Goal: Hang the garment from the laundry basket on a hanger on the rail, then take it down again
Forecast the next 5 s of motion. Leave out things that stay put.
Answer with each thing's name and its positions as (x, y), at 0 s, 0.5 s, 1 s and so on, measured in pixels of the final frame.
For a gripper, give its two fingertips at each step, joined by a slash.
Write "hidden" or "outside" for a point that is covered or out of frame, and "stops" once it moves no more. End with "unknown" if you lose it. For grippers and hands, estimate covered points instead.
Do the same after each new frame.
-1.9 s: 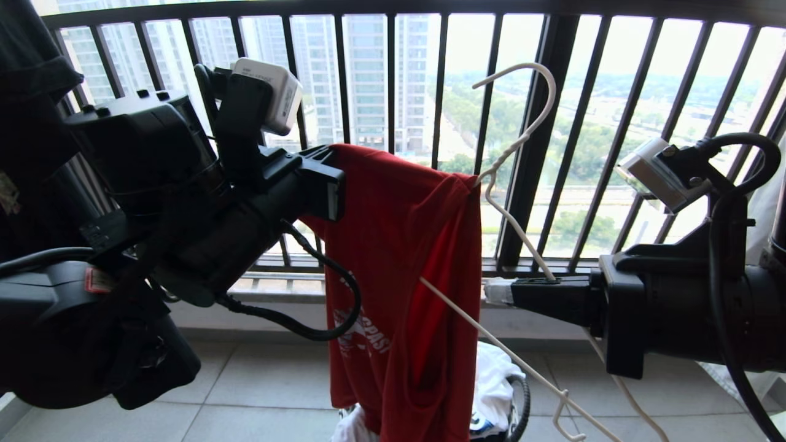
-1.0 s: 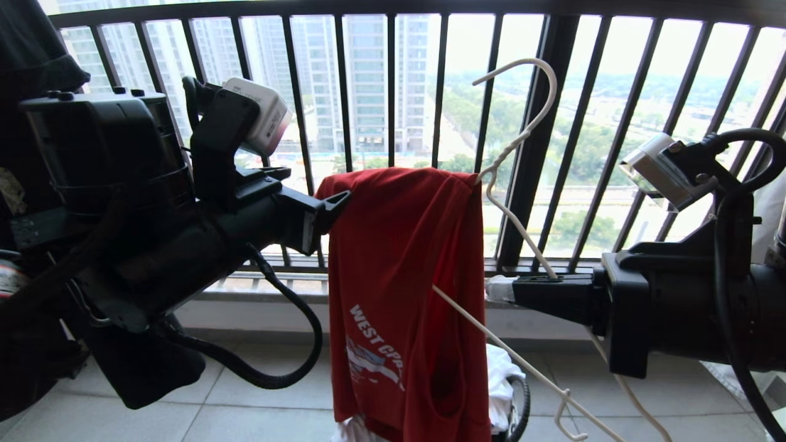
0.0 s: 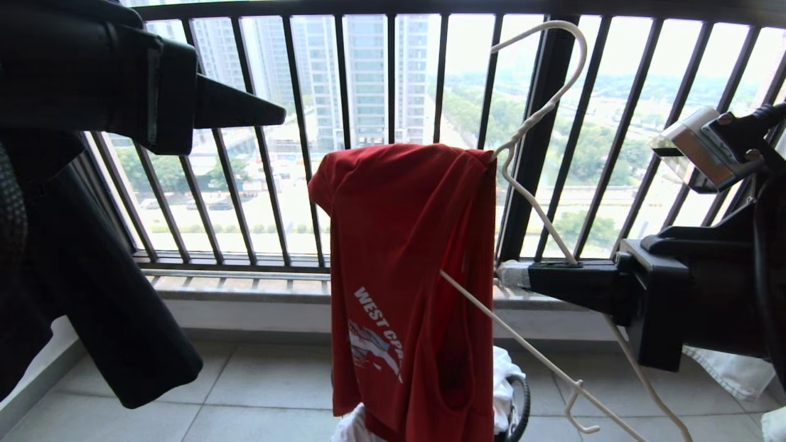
red printed T-shirt: (408, 300) (382, 306) (342, 310) (327, 313) (298, 313) (285, 314) (287, 318) (281, 327) (261, 332) (247, 335) (239, 337)
white wire hanger: (506, 241) (473, 243) (449, 247) (447, 254) (444, 258) (442, 260) (440, 263) (434, 274) (424, 276) (418, 276) (409, 269)
robot's left gripper: (243, 92)/(283, 107) (291, 130)/(293, 132) (287, 157)/(292, 162) (267, 147)/(270, 184) (294, 152)/(309, 208) (342, 161)/(385, 215) (351, 178)/(400, 237) (344, 208)/(389, 280) (350, 219)/(372, 254) (351, 231)/(356, 241) (351, 230)/(355, 239)
robot's right gripper: (503, 276)/(505, 275) (472, 278)/(473, 276) (464, 298)/(465, 295) (472, 317)/(471, 313) (489, 329)/(487, 324) (489, 338)/(487, 332) (489, 338)/(486, 332) (485, 340)/(483, 334) (487, 337)/(484, 331) (486, 336)/(483, 330) (490, 346)/(476, 308)

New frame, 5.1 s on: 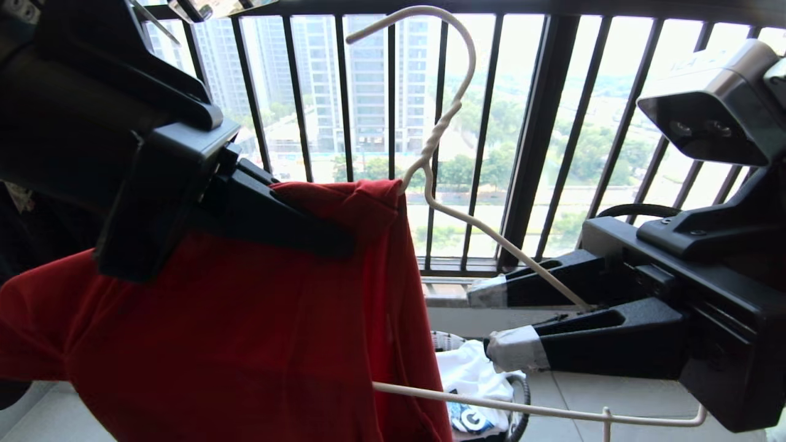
red printed T-shirt: (237, 338) (228, 336) (231, 325) (245, 312) (270, 304) (266, 307) (275, 312) stops
white wire hanger: (408, 268) (395, 244) (368, 211) (346, 187) (339, 171) (351, 180) (360, 189) stops
robot's left gripper: (351, 231)/(355, 238) (351, 225)/(355, 230) (342, 206)/(346, 210) (339, 187)/(344, 190) (334, 165)/(339, 166) (342, 173)/(348, 174) (351, 181)/(356, 183) (352, 178)/(357, 179) (353, 182)/(358, 183) stops
robot's right gripper: (492, 351)/(475, 303) (504, 309)/(494, 253) (569, 264)/(554, 233) (570, 338)/(570, 324) (496, 352)/(497, 352) (453, 330)/(473, 338) (427, 344)/(464, 354) (422, 345)/(467, 354) (429, 330)/(475, 340) (432, 348)/(476, 349) (425, 358)/(471, 358)

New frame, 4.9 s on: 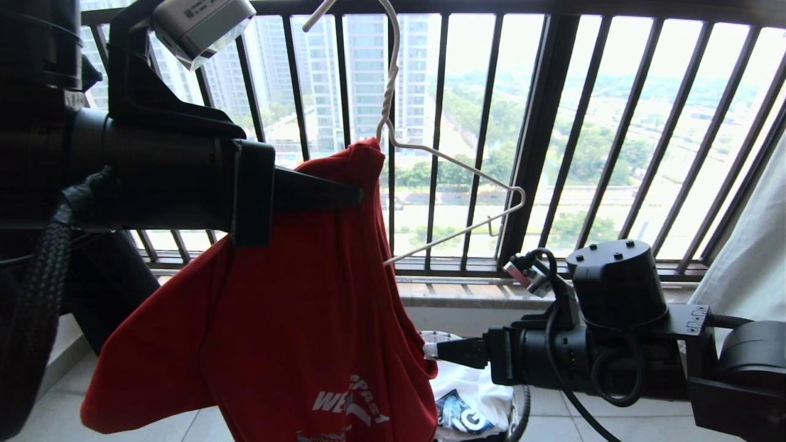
red printed T-shirt: (280, 312) (280, 309) (280, 309) (284, 307) (300, 313) (323, 332) (342, 340) (375, 354) (384, 359) (391, 363) (396, 366)
white wire hanger: (365, 193) (366, 185) (366, 183) (364, 182) (370, 190) (388, 219) (401, 223) (424, 241) (435, 245) (441, 252) (444, 260)
robot's left gripper: (357, 186)/(362, 187) (356, 177)/(361, 178) (355, 176)/(360, 177) (352, 175)/(357, 176) (360, 183)/(365, 184) (375, 219)/(380, 222) (386, 231)/(392, 234) (414, 266)/(419, 270) (427, 265)/(433, 269) (429, 278)/(435, 283) (427, 295)/(432, 301)
robot's right gripper: (427, 356)/(473, 356) (421, 366)/(467, 364) (428, 368)/(459, 366) (450, 352)/(451, 352) (484, 308)/(485, 309) (515, 291)/(516, 291) (536, 279)/(537, 279) (545, 273)/(546, 273) (544, 276)/(545, 276) (554, 268)/(554, 269) (561, 262)/(562, 263)

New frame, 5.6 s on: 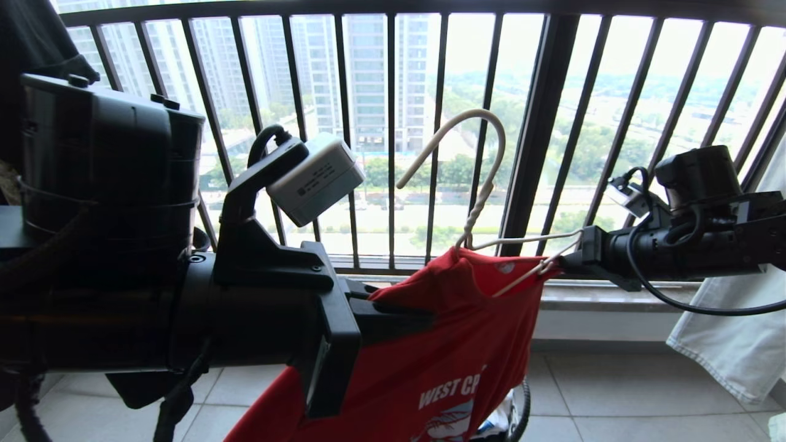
red printed T-shirt: (403, 371) (406, 375) (424, 377) (429, 380) (419, 378) (418, 379) (419, 380) (428, 372) (448, 353) (467, 334) (484, 316)
white wire hanger: (448, 270) (447, 280) (454, 298) (449, 297) (441, 290) (438, 291) (436, 294) (437, 289) (443, 273) (449, 258) (458, 243)
robot's left gripper: (432, 309)/(438, 315) (430, 320)/(435, 328) (434, 342)/(439, 349) (425, 328)/(429, 335) (421, 322)/(425, 328) (417, 316)/(422, 323) (411, 321)/(415, 327) (409, 337)/(413, 343) (418, 332)/(422, 338) (434, 277)/(438, 280) (448, 258)/(452, 261)
robot's right gripper: (554, 268)/(555, 269) (560, 264)/(560, 265) (564, 260)/(565, 260) (573, 265)/(574, 266) (572, 268)/(573, 268) (573, 275)/(574, 275) (580, 282)/(580, 282) (587, 279)/(588, 279) (590, 268)/(591, 268) (572, 216)/(573, 216) (554, 172)/(556, 172)

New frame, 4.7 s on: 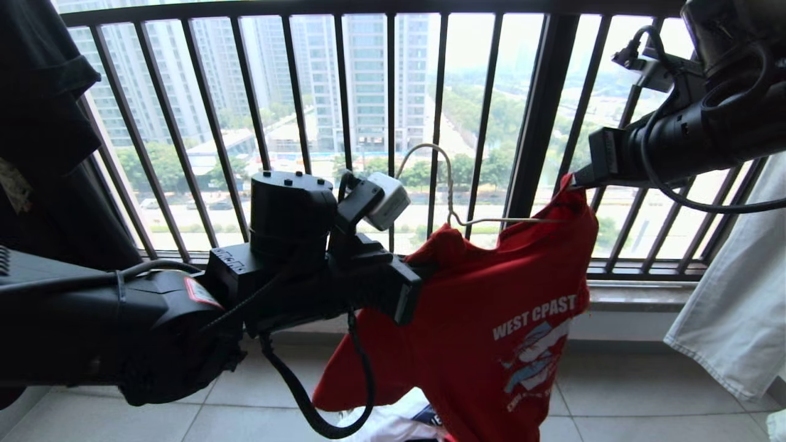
red printed T-shirt: (476, 325) (491, 308) (506, 290) (516, 279) (507, 291) (495, 304) (481, 317) (479, 312) (477, 308) (478, 303) (478, 298)
white wire hanger: (452, 250) (464, 236) (476, 222) (488, 210) (505, 203) (500, 211) (491, 221) (474, 224) (457, 227) (459, 218) (464, 208)
robot's left gripper: (435, 260)/(440, 263) (461, 257)/(466, 260) (477, 231)/(483, 233) (478, 212)/(484, 213) (497, 211)/(504, 212) (499, 215)/(506, 218) (480, 221)/(487, 224) (465, 231)/(471, 234) (441, 220)/(447, 222) (448, 214)/(453, 216) (447, 208)/(453, 210)
robot's right gripper: (564, 190)/(566, 190) (552, 162)/(553, 162) (545, 159)/(546, 159) (536, 160)/(538, 159) (539, 167)/(540, 167) (553, 172)/(555, 172) (576, 171)/(577, 171) (579, 168)/(580, 168) (582, 169)/(583, 169) (540, 186)/(541, 186) (504, 198)/(505, 198)

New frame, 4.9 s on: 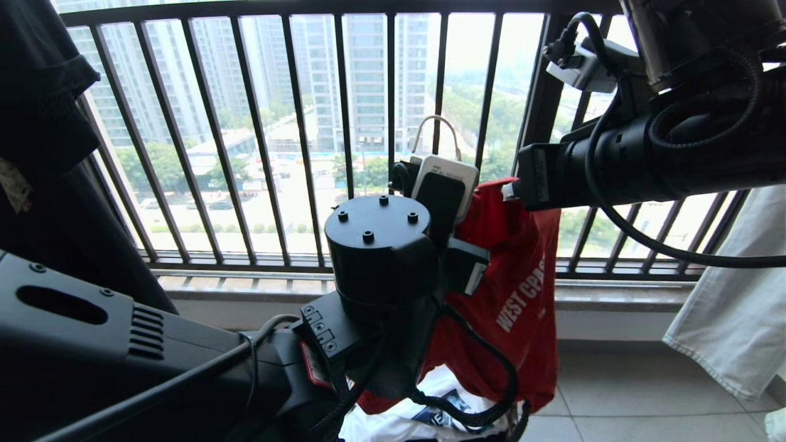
red printed T-shirt: (479, 298) (473, 295) (473, 295) (474, 295) (462, 289) (458, 284) (453, 276) stops
white wire hanger: (464, 209) (461, 204) (474, 200) (474, 199) (471, 185) (466, 173) (462, 160) (462, 155) stops
robot's left gripper: (447, 209)/(453, 211) (448, 202)/(454, 204) (463, 199)/(469, 200) (463, 198)/(469, 200) (465, 183)/(471, 184) (465, 171)/(471, 172) (456, 159)/(463, 159) (453, 150)/(460, 151) stops
robot's right gripper: (506, 198)/(508, 198) (503, 204)/(505, 204) (505, 203)/(506, 203) (502, 204)/(503, 204) (483, 206)/(520, 204) (508, 189)/(567, 189) (580, 203)/(616, 202) (560, 189)/(561, 189) (507, 181)/(539, 183) (497, 182)/(535, 183) (506, 181)/(507, 181)

